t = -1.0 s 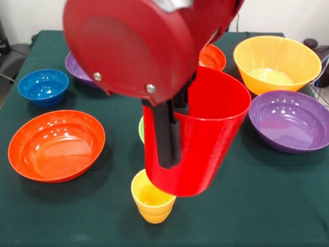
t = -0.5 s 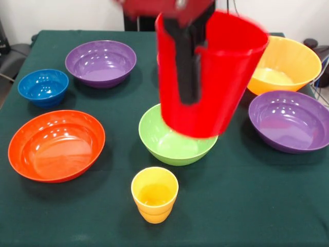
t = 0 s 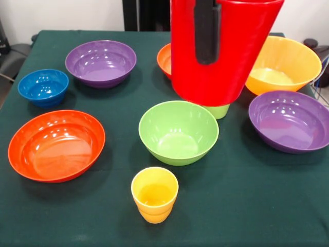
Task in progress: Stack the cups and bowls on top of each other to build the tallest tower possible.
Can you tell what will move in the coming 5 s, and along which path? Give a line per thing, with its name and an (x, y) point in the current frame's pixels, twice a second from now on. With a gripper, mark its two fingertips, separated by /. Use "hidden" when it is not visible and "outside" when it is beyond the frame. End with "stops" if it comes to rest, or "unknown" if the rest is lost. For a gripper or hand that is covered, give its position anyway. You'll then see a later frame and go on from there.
large red cup: (221, 34) (216, 41) (212, 44) (184, 52) (166, 57) (167, 62) (177, 79) (175, 101) (158, 110) (151, 109) (146, 115)
gripper: (220, 45)/(220, 45) (214, 51)/(214, 51) (210, 52)/(210, 52) (182, 61)/(182, 61) (155, 67)/(155, 67) (158, 74)/(158, 74) (170, 96)/(170, 96) (171, 116)/(171, 116) (144, 129)/(144, 129) (135, 125)/(135, 125) (131, 133)/(131, 133)

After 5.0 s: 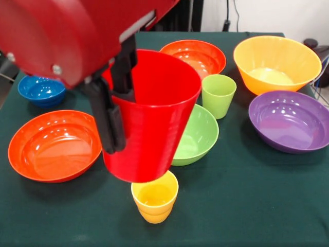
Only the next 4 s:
large red cup: (146, 115) (125, 131) (119, 138) (119, 138) (120, 138) (122, 139) (128, 141) (139, 143) (141, 144)
gripper: (132, 132)/(132, 132) (111, 148)/(111, 148) (103, 158)/(103, 158) (103, 158)/(103, 158) (105, 158)/(105, 158) (106, 159)/(106, 159) (112, 162)/(112, 162) (127, 163)/(127, 163) (129, 164)/(129, 164)

